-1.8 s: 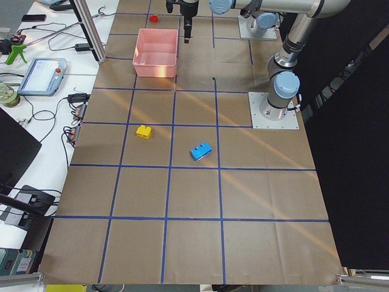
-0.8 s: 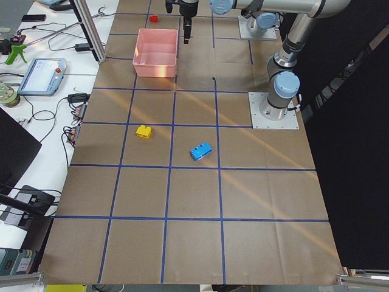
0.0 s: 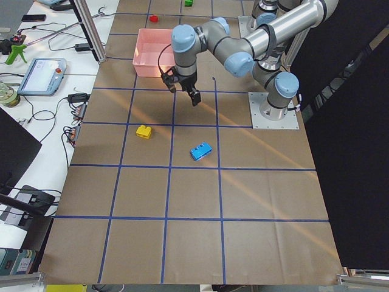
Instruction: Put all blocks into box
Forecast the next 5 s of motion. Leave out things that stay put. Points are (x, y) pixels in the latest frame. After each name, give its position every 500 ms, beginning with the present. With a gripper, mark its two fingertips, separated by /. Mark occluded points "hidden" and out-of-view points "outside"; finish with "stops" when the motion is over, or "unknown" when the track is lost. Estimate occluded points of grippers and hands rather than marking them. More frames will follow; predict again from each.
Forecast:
blue block: (201, 151) (201, 151) (201, 151) (201, 151) (201, 151) (190, 136) (179, 121) (166, 98) (149, 59) (156, 55) (160, 61)
robot's left gripper: (195, 105)/(185, 91) (204, 140)/(191, 128) (202, 152)/(191, 140) (206, 156)/(195, 144) (205, 156)/(196, 146) (203, 155)/(196, 147) (188, 141)/(183, 132) (164, 100)/(164, 91) (148, 63)/(151, 56) (154, 58)/(158, 52) (154, 61)/(160, 51)
robot's right gripper: outside outside outside outside outside outside (185, 1)/outside (186, 4)/outside (187, 4)/outside (188, 5)/outside (188, 6)/(190, 1)

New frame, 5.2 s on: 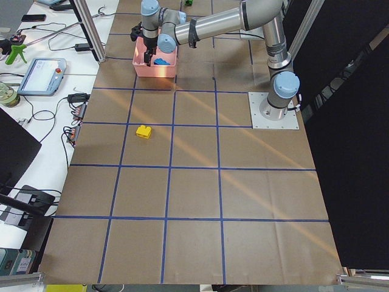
yellow block: (143, 131) (143, 131) (143, 131) (143, 131) (143, 131) (143, 130) (143, 128) (146, 97) (149, 65) hidden hidden
green block: (188, 2) hidden hidden hidden hidden hidden (172, 35) hidden hidden hidden hidden
robot's left gripper: (150, 65)/(155, 55) (145, 94)/(147, 81) (147, 126)/(153, 113) (142, 136)/(151, 124) (143, 139)/(151, 127) (143, 137)/(148, 129) (142, 134)/(148, 126) (136, 103)/(143, 97) (142, 64)/(150, 61) (150, 58)/(158, 54) (148, 59)/(160, 54)
robot's right gripper: (188, 5)/(190, 0) outside outside outside (169, 24)/(172, 19) (171, 39)/(173, 33) (170, 41)/(173, 34) (162, 25)/(166, 17) (157, 12)/(160, 4) (153, 11)/(155, 5) (153, 21)/(155, 14)

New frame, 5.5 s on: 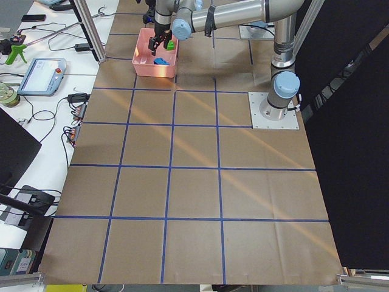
red block: hidden hidden hidden (151, 10) (154, 27) (157, 40) (157, 44) (156, 48) stops
robot's left gripper: (154, 56)/(165, 50) (168, 51)/(176, 42) (180, 52)/(185, 42) (185, 51)/(187, 40) (193, 49)/(194, 38) (192, 46)/(193, 35) (178, 46)/(180, 35) stops
robot's right gripper: (154, 24)/(156, 18) (156, 22)/(156, 20) (153, 9)/(154, 7) (154, 15)/(155, 12) (159, 36)/(160, 33) (158, 43)/(160, 39) (154, 29)/(159, 22) (164, 5)/outside outside outside outside

